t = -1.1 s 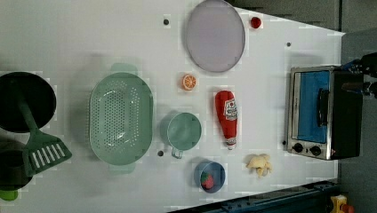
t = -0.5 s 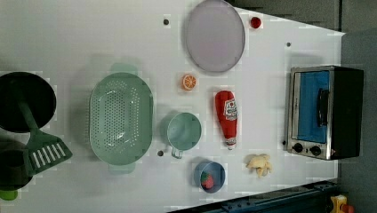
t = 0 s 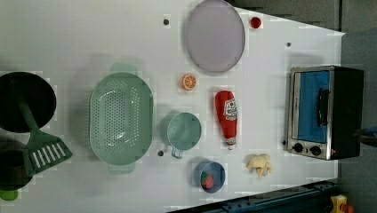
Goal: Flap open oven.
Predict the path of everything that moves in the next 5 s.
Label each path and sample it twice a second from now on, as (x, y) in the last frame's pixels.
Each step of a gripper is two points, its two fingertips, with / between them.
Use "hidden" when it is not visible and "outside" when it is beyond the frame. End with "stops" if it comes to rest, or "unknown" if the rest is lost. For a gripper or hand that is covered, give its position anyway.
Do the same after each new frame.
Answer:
blue oven door with black handle: (312, 107) (312, 107) (312, 107) (312, 107) (312, 107) (312, 107) (312, 107) (309, 107) (300, 107) (288, 106) (282, 105)
robot gripper: (357, 139)/(355, 133) (340, 136)/(337, 131) (339, 124)/(338, 120) (335, 114)/(335, 110) (330, 116)/(330, 113) (324, 113)/(324, 110) (320, 111)/(320, 108) (311, 110)/(311, 107) (295, 110)/(295, 107) (275, 110)/(275, 107) (266, 111)/(266, 108)

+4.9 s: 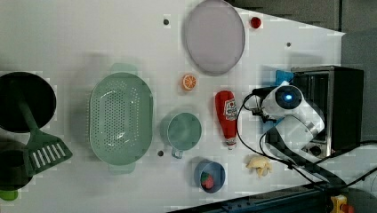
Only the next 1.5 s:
robot gripper: (267, 112)/(267, 108) (262, 107)/(262, 104) (268, 95)/(268, 91) (292, 85)/(292, 81)

